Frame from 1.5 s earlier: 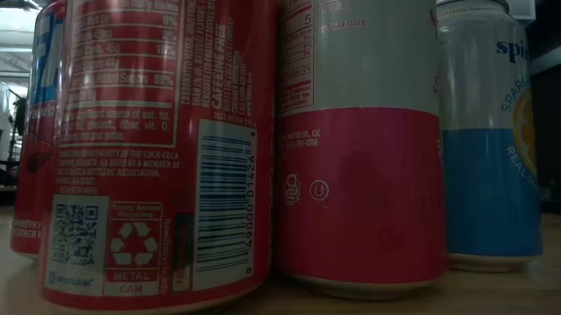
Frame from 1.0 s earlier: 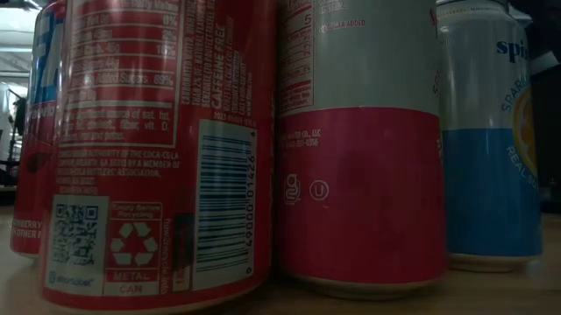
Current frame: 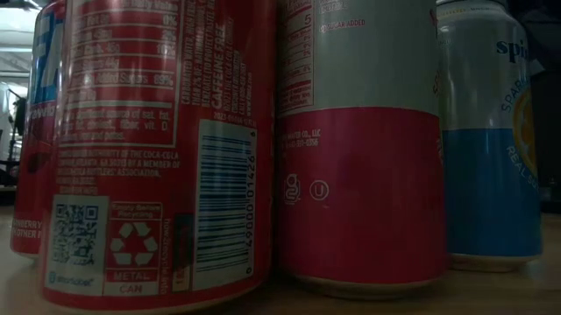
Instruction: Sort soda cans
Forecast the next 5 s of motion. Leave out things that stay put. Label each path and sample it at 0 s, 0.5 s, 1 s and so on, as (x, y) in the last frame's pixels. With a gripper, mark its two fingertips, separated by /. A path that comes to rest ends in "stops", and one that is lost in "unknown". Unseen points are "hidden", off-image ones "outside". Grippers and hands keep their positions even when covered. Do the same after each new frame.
blue and white Spindrift can: (484, 133) (484, 133) (484, 133) (484, 133) (484, 133) (484, 133) (484, 133) (484, 133) (484, 133) (493, 133) (510, 122)

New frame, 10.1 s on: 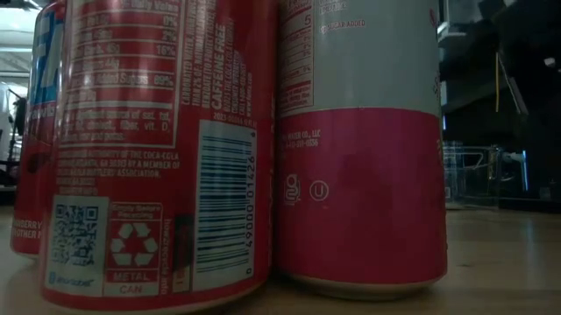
right gripper: (412, 127)/(430, 127) (412, 129)/(430, 129) (410, 135)/(428, 137) (408, 141)/(426, 145) (408, 145)/(425, 149) stops

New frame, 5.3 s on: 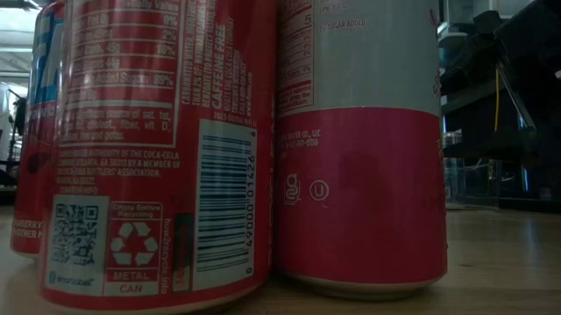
pink and white Spindrift can: (358, 127) (358, 127) (358, 127) (358, 127) (359, 127) (362, 126) (366, 125) (366, 125) (375, 124) stops

